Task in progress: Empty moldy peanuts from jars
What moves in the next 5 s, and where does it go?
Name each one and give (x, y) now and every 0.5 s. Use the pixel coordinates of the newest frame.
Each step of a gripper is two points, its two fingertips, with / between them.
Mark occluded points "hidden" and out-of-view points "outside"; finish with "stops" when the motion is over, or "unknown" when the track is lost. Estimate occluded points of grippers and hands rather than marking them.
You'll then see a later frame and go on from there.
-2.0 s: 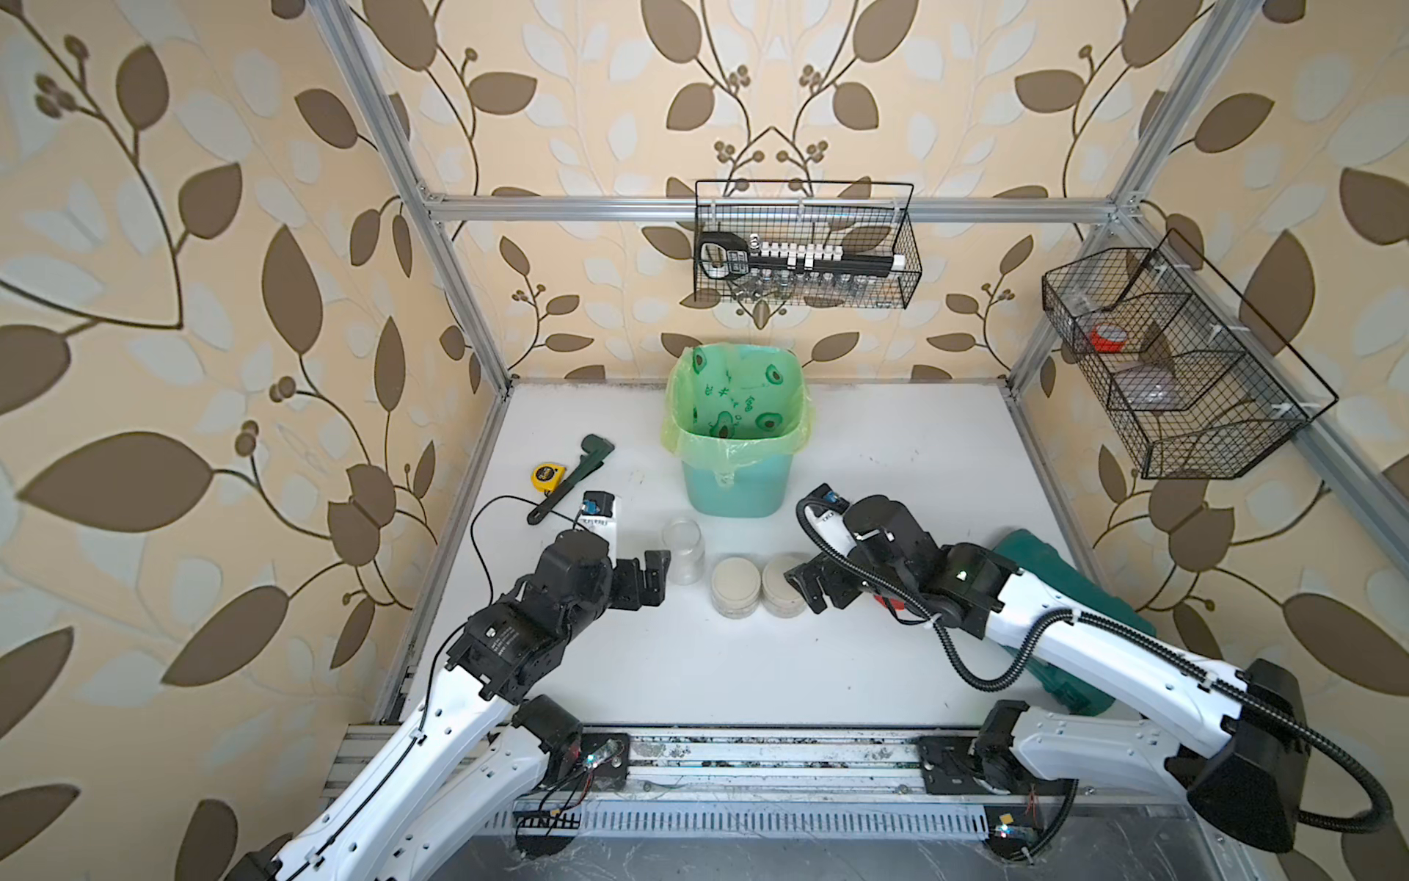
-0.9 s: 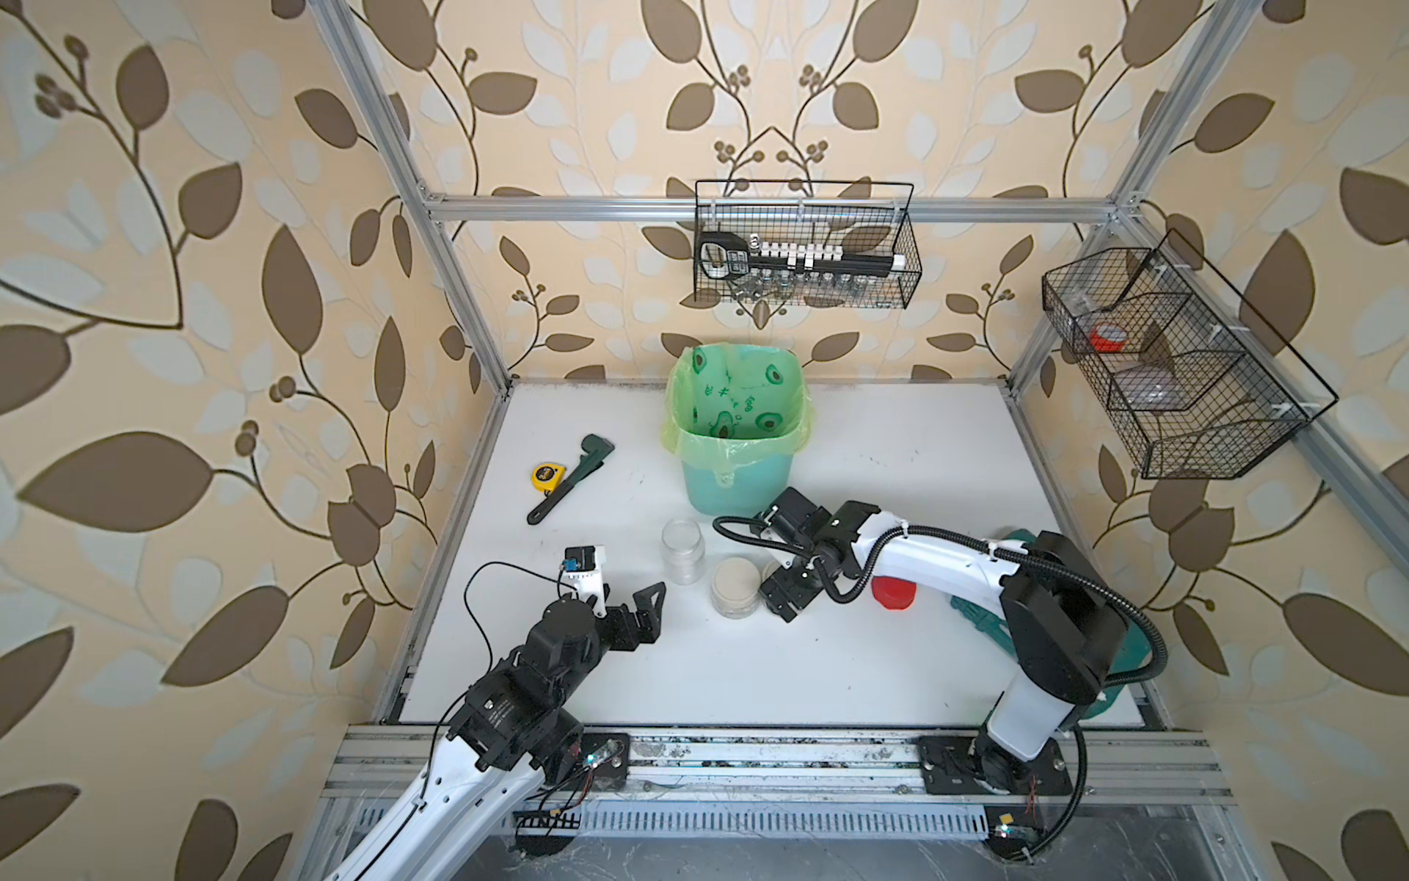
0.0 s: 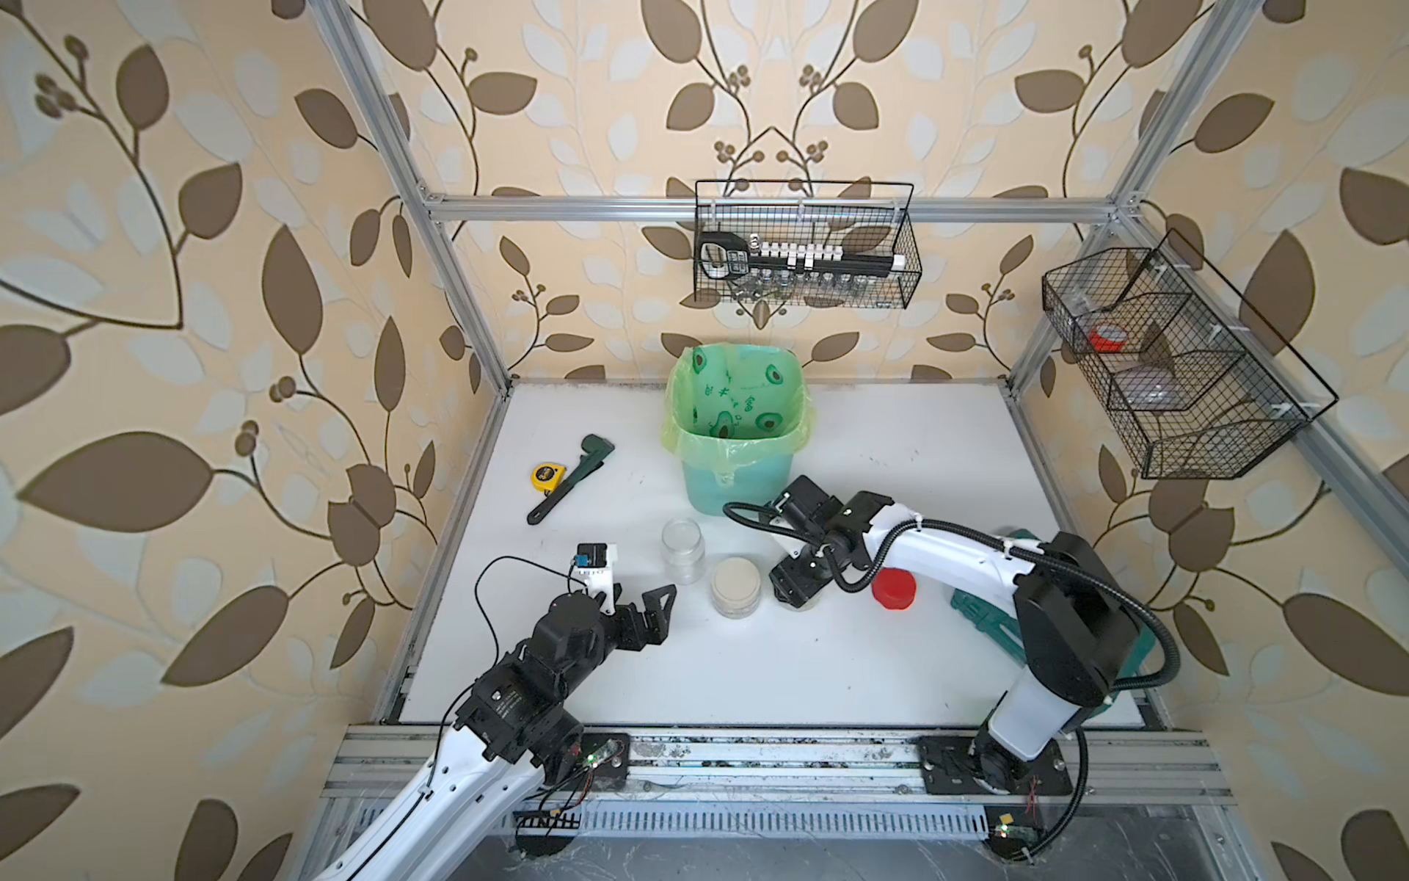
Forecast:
clear jar of peanuts: (795, 584) (795, 560) (778, 544) (761, 562) (755, 573) (752, 558) (748, 553) (750, 559) (754, 569) stops
beige jar lid: (797, 577) (800, 549) (787, 527) (771, 548) (766, 559) (761, 542) (756, 535) (760, 542) (763, 553) stops
robot's left gripper: (622, 588)/(673, 590) (675, 559)/(722, 586) (727, 566)/(763, 619) (742, 557)/(775, 613) (749, 566)/(775, 612) (749, 548)/(776, 594) (748, 542)/(776, 585) (763, 553)/(790, 602) (765, 552)/(792, 605) (777, 559)/(799, 612) (777, 561)/(799, 612)
robot's right gripper: (780, 595)/(811, 568) (790, 576)/(822, 549) (766, 553)/(787, 525) (752, 594)/(763, 562) (750, 598)/(761, 566) (748, 582)/(761, 543) (747, 560)/(759, 530) (750, 576)/(761, 544) (758, 588)/(767, 553) stops

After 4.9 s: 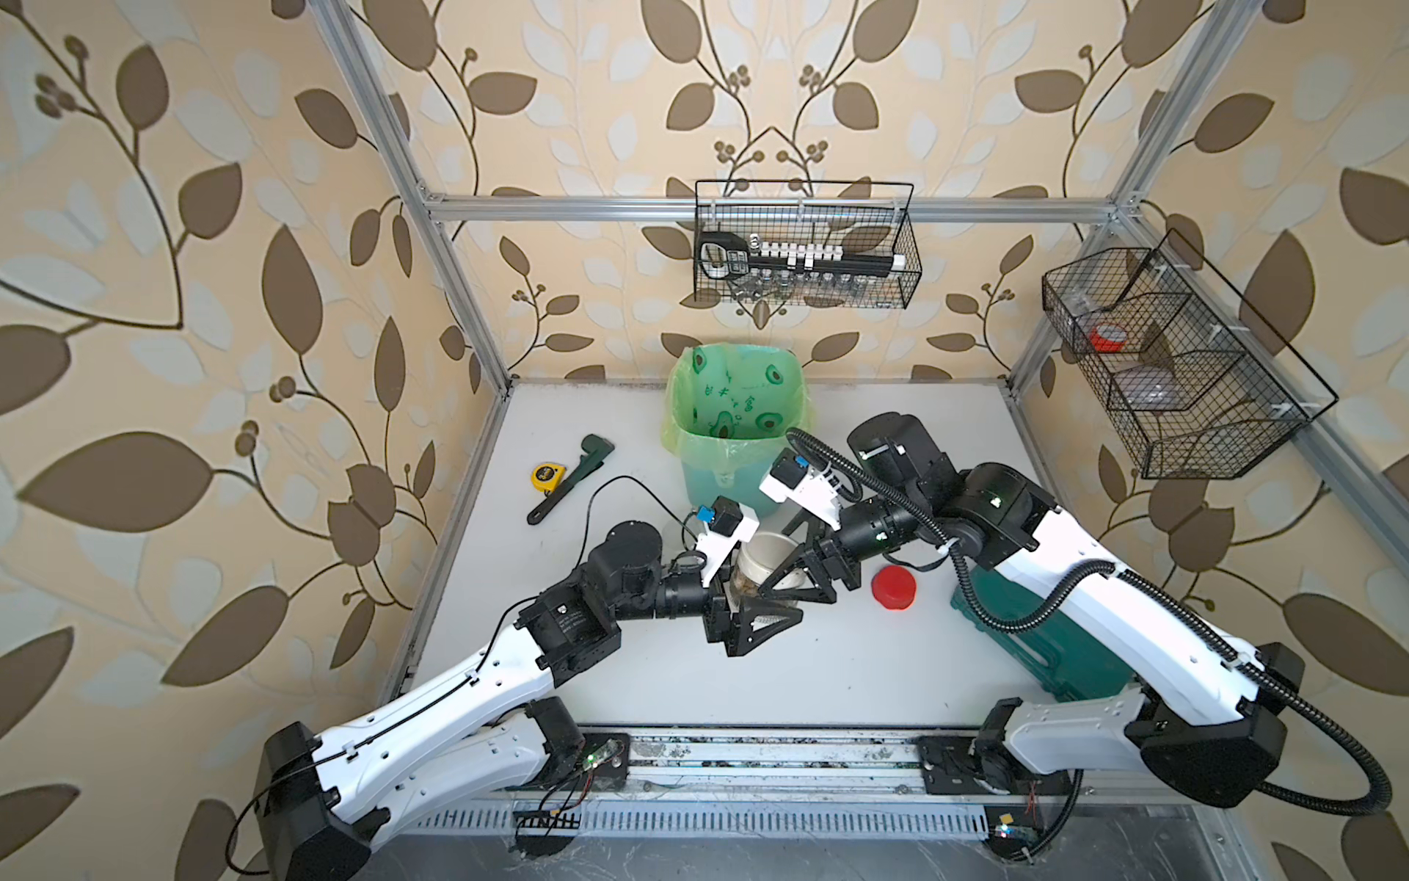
clear jar of peanuts: (760, 570) (758, 565) (757, 557) (758, 540) (763, 530) (769, 528) (771, 525) (772, 526) (773, 529) (763, 519) (746, 511)
beige jar lid: (771, 555) (768, 550) (767, 540) (768, 520) (770, 510) (776, 508) (779, 506) (778, 509) (778, 511) (768, 501) (750, 492)
robot's left gripper: (777, 560)/(799, 613) (778, 566)/(796, 611) (769, 549)/(792, 594) (769, 525)/(797, 570) (769, 513)/(800, 558) (773, 513)/(803, 557) (778, 509)/(807, 553) (788, 516)/(804, 559) (796, 530)/(802, 576) (772, 501)/(793, 545) (756, 498)/(782, 540)
robot's right gripper: (762, 590)/(771, 553) (762, 589)/(771, 553) (776, 570)/(787, 523) (760, 530)/(778, 493) (754, 534)/(782, 503) (746, 519)/(776, 493) (752, 518)/(782, 490) (764, 522)/(775, 492) (773, 538)/(770, 504) (795, 526)/(810, 483) (767, 526)/(779, 489)

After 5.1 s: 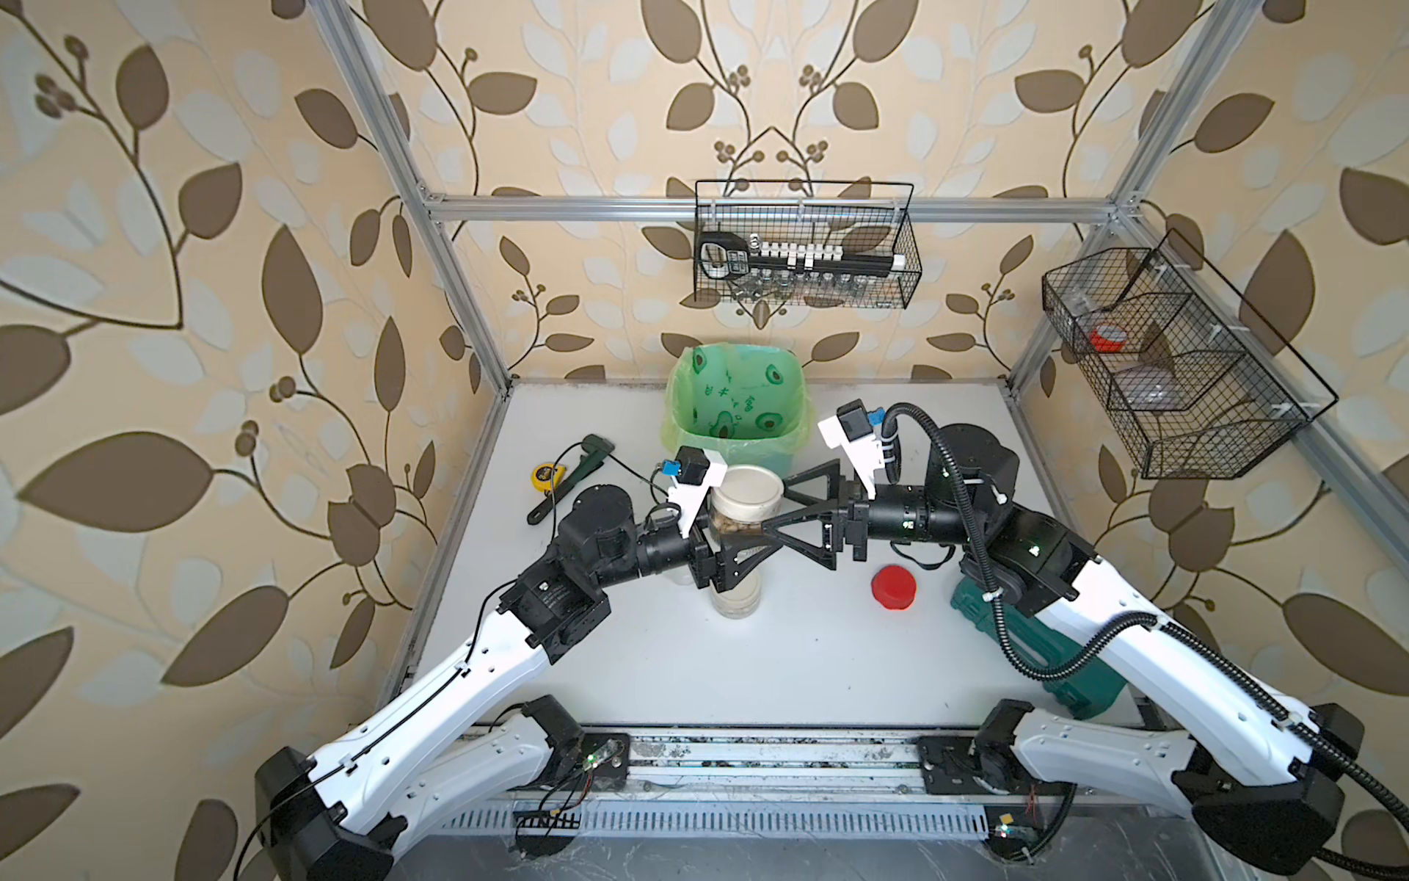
robot's right gripper: (763, 527)/(775, 491) (752, 524)/(767, 492) (770, 534)/(786, 494) (766, 527)/(781, 489) (748, 523)/(762, 487) (742, 524)/(756, 486) (762, 527)/(782, 486) (724, 520)/(746, 483) (765, 508)/(785, 467) (766, 542)/(782, 497) (766, 549)/(784, 508)

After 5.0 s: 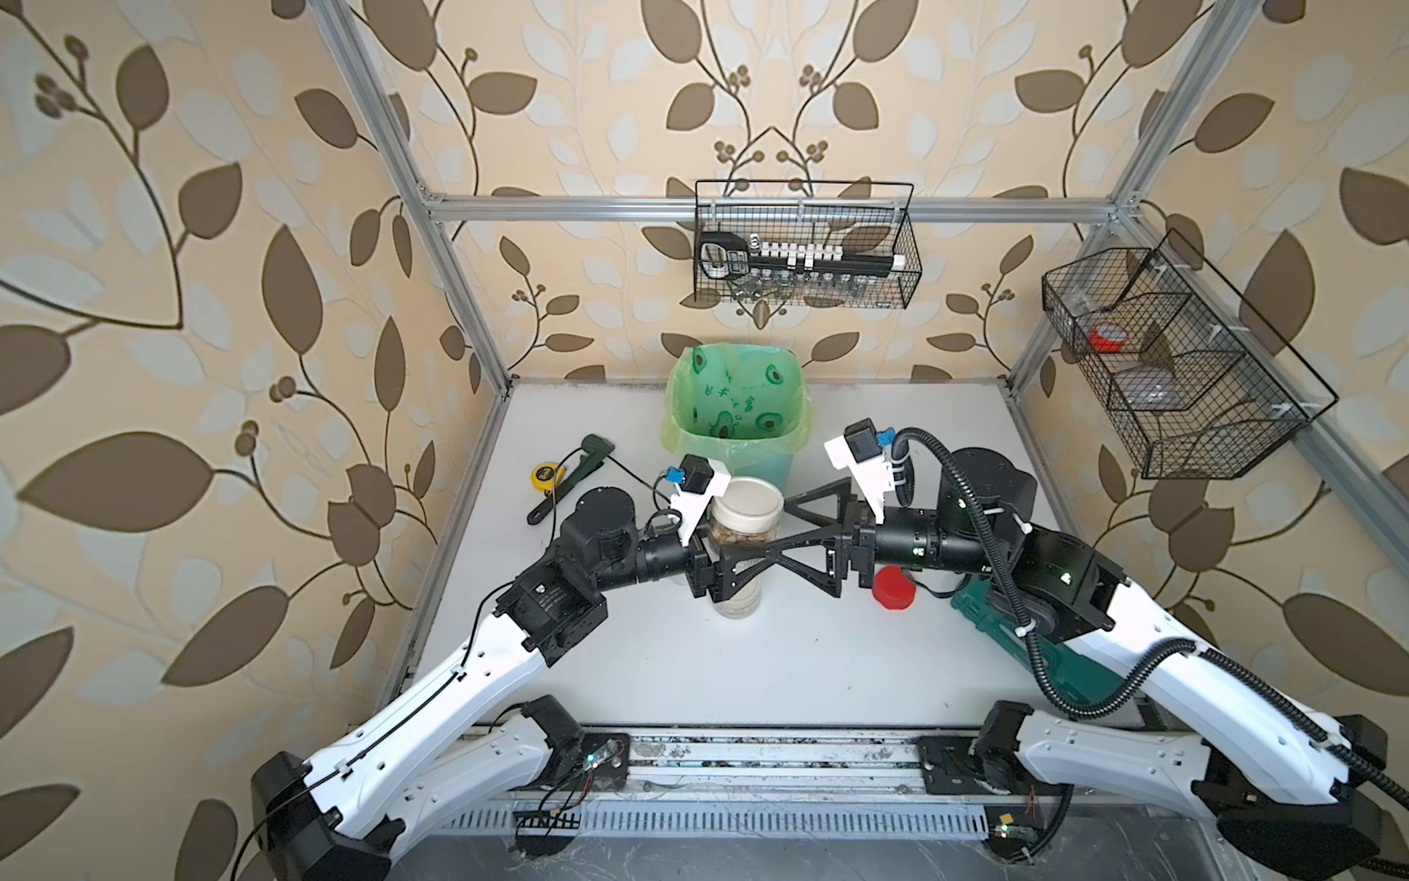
robot's left gripper: (752, 508)/(777, 552) (753, 507)/(778, 551) (756, 510)/(780, 553) (757, 510)/(781, 553) (759, 511)/(782, 555) (774, 514)/(789, 561) (778, 513)/(792, 557) (783, 505)/(795, 551) (793, 509)/(800, 555) (792, 527)/(801, 569) (759, 507)/(783, 549)
robot's right gripper: (766, 549)/(784, 508) (755, 542)/(776, 504) (742, 536)/(767, 498) (732, 527)/(762, 490) (733, 520)/(759, 489) (772, 521)/(773, 493) (776, 514)/(768, 488) (777, 509)/(768, 478) (778, 509)/(763, 476) (782, 507)/(772, 459) (800, 486)/(816, 454)

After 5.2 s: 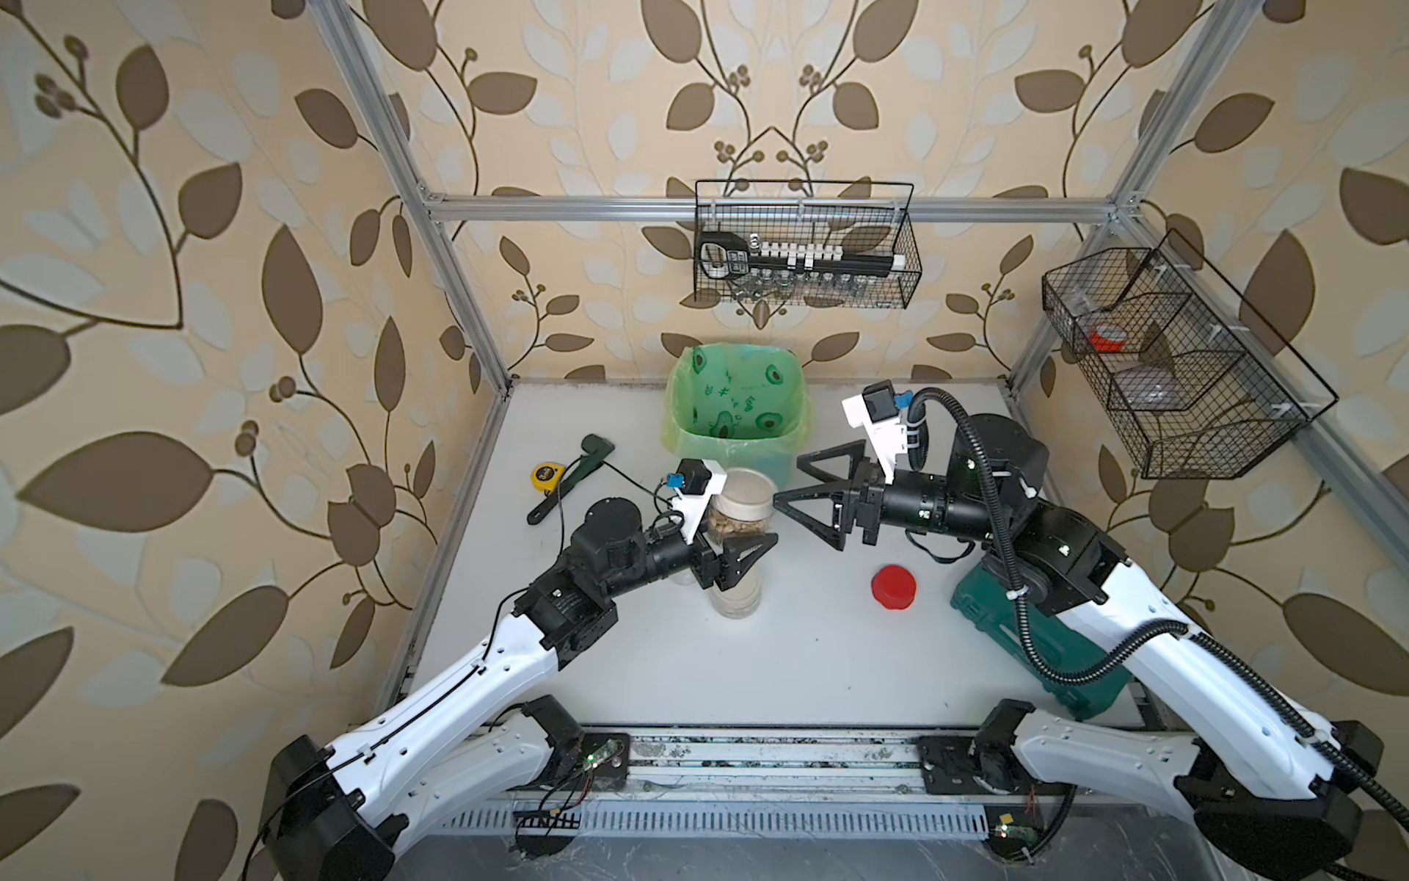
clear jar of peanuts: (740, 511) (726, 502) (722, 504) (723, 506) (724, 507) (727, 511) (736, 516) (741, 520) (746, 525) (748, 537) (718, 539)
beige jar lid: (744, 491) (731, 482) (729, 482) (729, 485) (728, 487) (730, 491) (740, 499) (745, 501) (757, 498) (806, 483) (873, 496)
robot's left gripper: (744, 497)/(775, 537) (727, 483)/(764, 522) (725, 484)/(762, 524) (724, 487)/(761, 527) (723, 491)/(760, 530) (723, 490)/(760, 530) (737, 501)/(769, 543) (744, 509)/(773, 553) (753, 511)/(778, 557) (764, 528)/(784, 573) (724, 520)/(752, 566)
robot's right gripper: (776, 497)/(798, 463) (723, 505)/(763, 467) (724, 502)/(766, 465) (723, 510)/(761, 473) (726, 523)/(762, 488) (724, 528)/(758, 494) (716, 524)/(753, 489) (714, 520)/(745, 488) (736, 515)/(755, 488) (783, 482)/(791, 458) (848, 510)/(884, 502)

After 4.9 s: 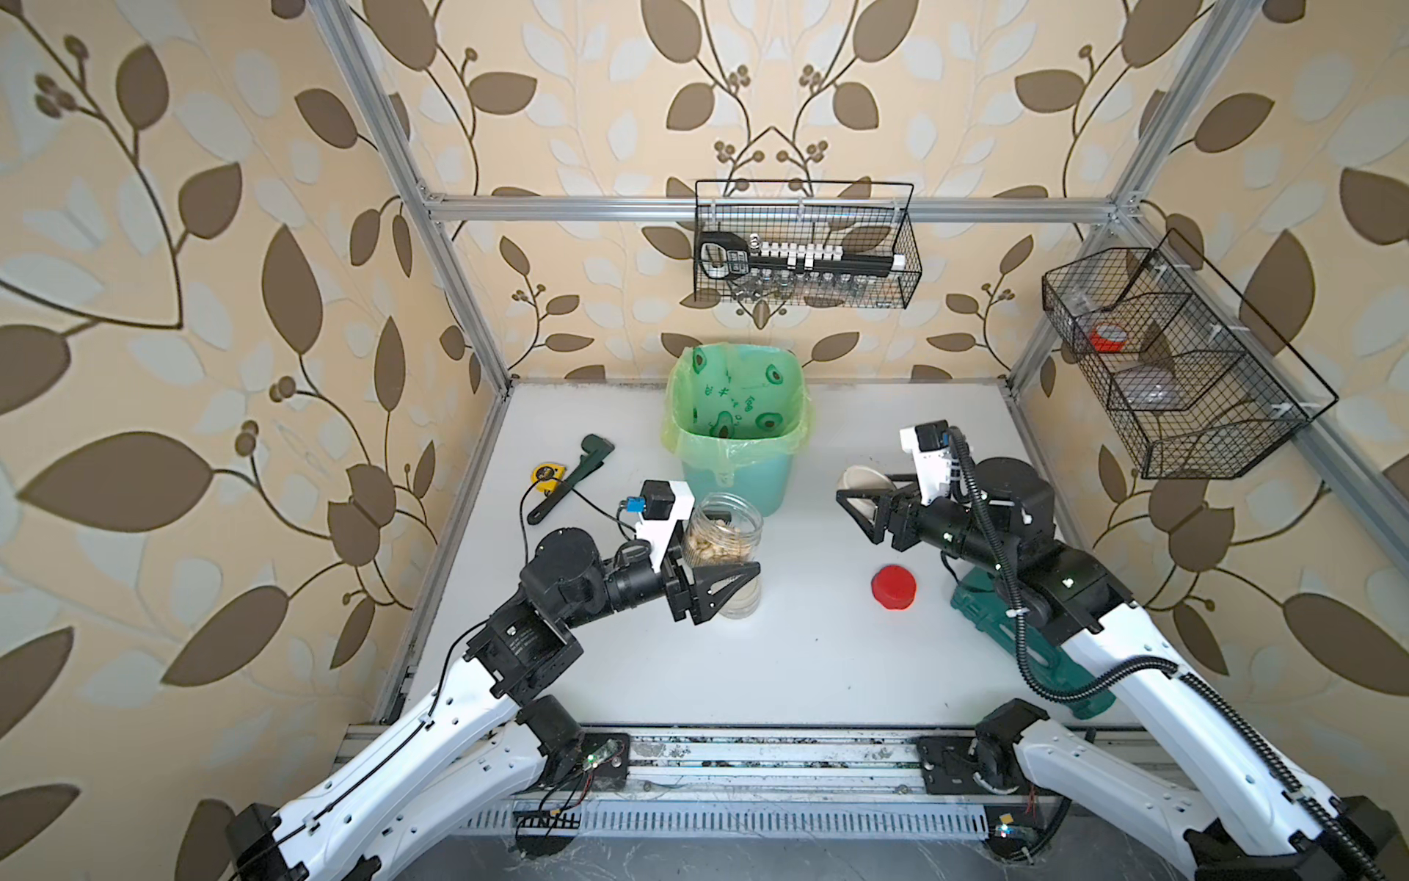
clear jar of peanuts: (722, 535) (704, 550) (693, 555) (692, 555) (691, 552) (702, 537) (726, 514) (743, 496) (748, 490) (754, 496) (757, 500)
beige jar lid: (867, 487) (894, 525) (905, 531) (903, 546) stops
robot's left gripper: (732, 518)/(757, 565) (710, 536)/(740, 576) (703, 539)/(732, 579) (702, 540)/(730, 581) (699, 539)/(729, 578) (706, 515)/(741, 553) (719, 488)/(758, 527) (745, 465)/(785, 510) stops
robot's right gripper: (840, 494)/(874, 482) (873, 515)/(912, 519) (896, 520)/(936, 533) (892, 534)/(933, 548) (879, 527)/(929, 544) (851, 478)/(877, 489) (793, 481)/(794, 508) (767, 469)/(765, 501) (747, 470)/(744, 497) stops

